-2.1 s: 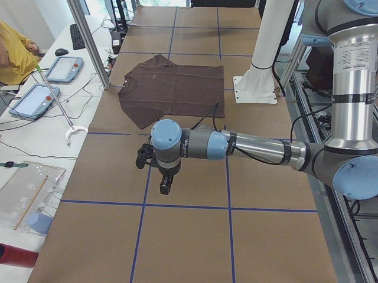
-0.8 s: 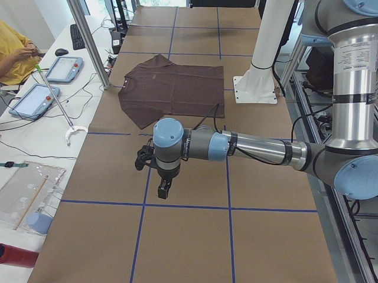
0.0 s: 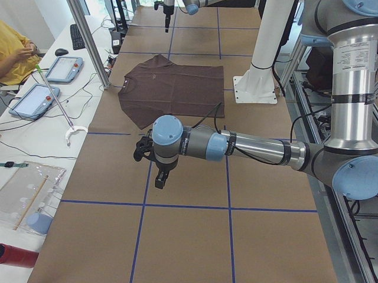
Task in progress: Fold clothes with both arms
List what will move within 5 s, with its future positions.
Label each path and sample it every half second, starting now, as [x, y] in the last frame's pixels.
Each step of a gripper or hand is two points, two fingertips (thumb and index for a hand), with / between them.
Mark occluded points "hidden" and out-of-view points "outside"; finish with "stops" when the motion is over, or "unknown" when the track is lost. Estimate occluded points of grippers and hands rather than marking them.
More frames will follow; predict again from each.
robot's right gripper: [167, 34]/[168, 29] [158, 47]/[162, 42] [158, 54]/[162, 49] [158, 57]/[161, 52] [158, 56]/[160, 53] [158, 56]/[160, 52] [158, 56]/[160, 53] [159, 55]/[160, 53] [159, 55]/[160, 54] [159, 55]/[159, 55] [159, 58]/[159, 57]

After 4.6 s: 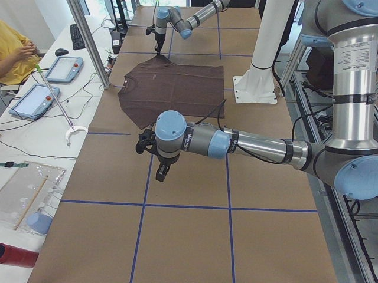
hand on the left: [32, 47]/[36, 50] [32, 47]/[35, 50] [32, 48]/[35, 50] [28, 46]/[31, 48] [26, 45]/[29, 46] [26, 45]/[29, 47] [26, 45]/[29, 48] stops
hand on the right: [35, 47]/[37, 51] [34, 47]/[36, 51] [34, 47]/[35, 51] [32, 45]/[32, 50] [31, 45]/[30, 49] [31, 45]/[30, 50] stops
robot's left gripper: [163, 177]/[172, 157] [163, 177]/[172, 158] [163, 177]/[172, 158] [162, 176]/[171, 157] [154, 160]/[162, 141] [153, 137]/[156, 120] [148, 127]/[150, 113] [144, 130]/[145, 118] [141, 132]/[141, 122] stops
robot's right gripper: [159, 55]/[159, 55] [159, 60]/[159, 60] [152, 65]/[152, 65] [149, 66]/[150, 65] [151, 66]/[156, 62] [161, 51]/[167, 48] [169, 44]/[174, 42] stops

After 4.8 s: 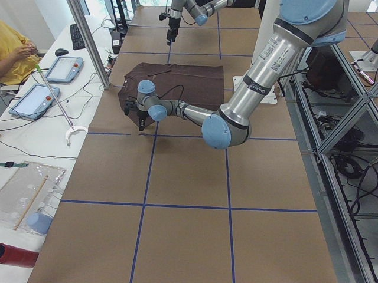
hand on the left: [28, 47]/[31, 49] [28, 47]/[31, 49] [28, 47]/[31, 49] [24, 44]/[27, 46] [19, 41]/[22, 43] [24, 43]/[27, 46] [29, 46]/[31, 49] stops
robot's left gripper: [142, 130]/[142, 124] [142, 129]/[142, 123] [141, 129]/[142, 124] [141, 121]/[141, 120] [143, 105]/[143, 105] [142, 100]/[142, 100] [141, 102]/[141, 102] [152, 103]/[153, 94] [167, 103]/[168, 93] [169, 105]/[169, 95] [169, 106]/[169, 96]
robot's right gripper: [170, 45]/[174, 42] [170, 45]/[174, 42] [170, 46]/[174, 42] [170, 46]/[174, 43] [170, 47]/[174, 43] [170, 48]/[175, 44] [170, 48]/[175, 45] [177, 55]/[182, 52] [207, 69]/[211, 64] [215, 69]/[220, 64] [217, 69]/[222, 64]

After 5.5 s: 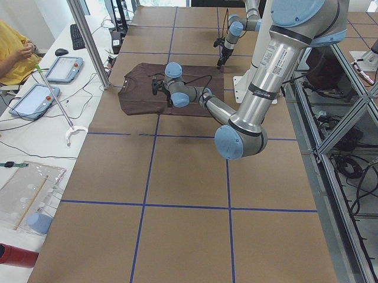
brown T-shirt: [171, 90] [171, 90] [171, 90] [171, 90] [171, 90] [171, 90] [171, 90] [171, 90] [174, 89] [178, 89] [181, 88]
robot's left gripper: [169, 106]/[169, 96] [169, 105]/[169, 95] [170, 104]/[169, 94] [193, 106]/[190, 96] [215, 113]/[211, 105] [224, 116]/[219, 109] [226, 119]/[222, 112] [225, 118]/[223, 114] [224, 114]/[224, 114] [228, 107]/[227, 106] [239, 97]/[239, 97]
robot's right gripper: [219, 69]/[224, 64] [221, 68]/[224, 66] [223, 67]/[223, 66] [223, 65]/[223, 65] [223, 64]/[223, 64] [223, 64]/[223, 64] [223, 64]/[223, 64] [223, 64]/[223, 64] [223, 64]/[223, 64] [224, 63]/[224, 63] [229, 55]/[229, 55]

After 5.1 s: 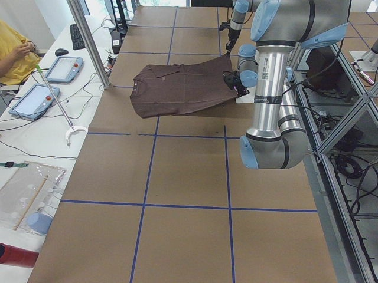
brown T-shirt: [182, 88] [175, 89] [169, 90] [164, 90] [162, 90] stops
robot's left gripper: [239, 96]/[239, 96] [216, 94]/[215, 93] [183, 99]/[182, 98] [160, 106]/[160, 106] [152, 108]/[152, 108] [148, 108]/[148, 108] [146, 109]/[146, 109] [145, 107]/[144, 103] [144, 103]/[143, 99] [145, 107]/[144, 103] [146, 108]/[144, 103]
robot's right gripper: [229, 54]/[229, 54] [212, 53]/[212, 53] [185, 57]/[185, 57] [164, 61]/[164, 60] [155, 60]/[155, 60] [153, 60]/[153, 60] [151, 60]/[151, 60] [149, 60]/[154, 57] [167, 58]/[172, 55] [181, 63]/[186, 59] [184, 65]/[188, 62]

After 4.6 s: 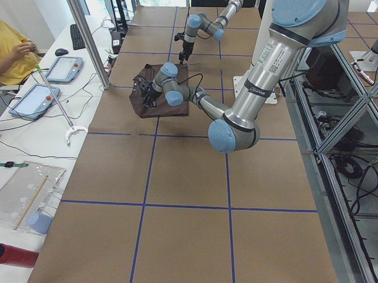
brown T-shirt: [160, 91] [160, 91] [160, 91] [160, 91] [172, 86] [185, 81] [191, 80] [196, 78] stops
robot's left gripper: [145, 107]/[144, 103] [146, 108]/[144, 104] [146, 108]/[144, 104] [146, 108]/[144, 104] [146, 108]/[144, 104] [146, 106]/[145, 102] [150, 100]/[149, 95] [177, 96]/[174, 90] [195, 102]/[191, 97] [203, 105]/[199, 100] [205, 105]/[201, 101]
robot's right gripper: [182, 64]/[187, 60] [185, 66]/[188, 63] [186, 66]/[188, 64] [187, 65]/[187, 65] [199, 59]/[199, 59] [228, 58]/[228, 58] [235, 59]/[237, 55] [213, 50]/[217, 46] [194, 51]/[199, 48] stops

